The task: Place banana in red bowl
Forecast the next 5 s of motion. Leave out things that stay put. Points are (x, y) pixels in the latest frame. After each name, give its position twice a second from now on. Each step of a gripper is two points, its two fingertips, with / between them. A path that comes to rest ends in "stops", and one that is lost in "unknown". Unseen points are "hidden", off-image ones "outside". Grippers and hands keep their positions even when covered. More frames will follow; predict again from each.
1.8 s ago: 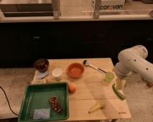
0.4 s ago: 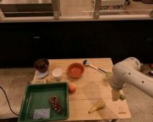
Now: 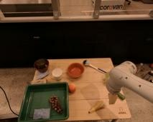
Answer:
robot's right gripper: (110, 103)/(104, 85) (106, 107)/(100, 88) (104, 109)/(99, 90) (103, 110)/(98, 92) (103, 112)/(98, 93) (103, 113)/(98, 94) (104, 113)/(98, 95) (104, 114)/(98, 96) (104, 115)/(98, 97) stops

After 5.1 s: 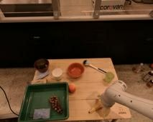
yellow banana: (98, 106) (98, 106) (98, 106) (98, 106) (98, 106) (98, 107) (97, 108) (97, 107) (98, 103) (97, 96) (94, 91)
robot's right gripper: (103, 116)/(98, 98) (103, 116)/(97, 98) (103, 116)/(97, 98) (103, 116)/(97, 98) (103, 117)/(97, 99) (102, 115)/(98, 101) (102, 113)/(99, 103) (102, 111)/(99, 103) (102, 103)/(101, 102) (101, 96)/(100, 95) (98, 91)/(98, 90)

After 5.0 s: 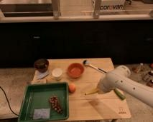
yellow banana: (94, 91) (91, 85) (88, 81) (85, 77) (82, 73) (80, 70) (78, 68) (76, 68) (76, 67) (75, 66) (74, 65)
robot's right gripper: (98, 91)/(98, 90) (95, 85)/(94, 84) (92, 80)/(91, 79) (90, 76)/(90, 75) (86, 72)/(86, 71) (84, 70)/(84, 69) (82, 68)/(82, 67) (80, 68)/(80, 66) (79, 67)/(79, 66) (78, 66)/(78, 65) (77, 66)/(77, 65)

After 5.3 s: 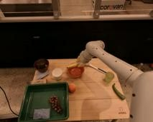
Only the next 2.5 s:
yellow banana: (74, 65) (73, 65) (72, 64) (71, 64) (71, 63) (71, 63)
robot's right gripper: (77, 65)/(77, 64) (76, 65)/(76, 64) (75, 65)/(75, 63) (75, 64)/(74, 63) stops

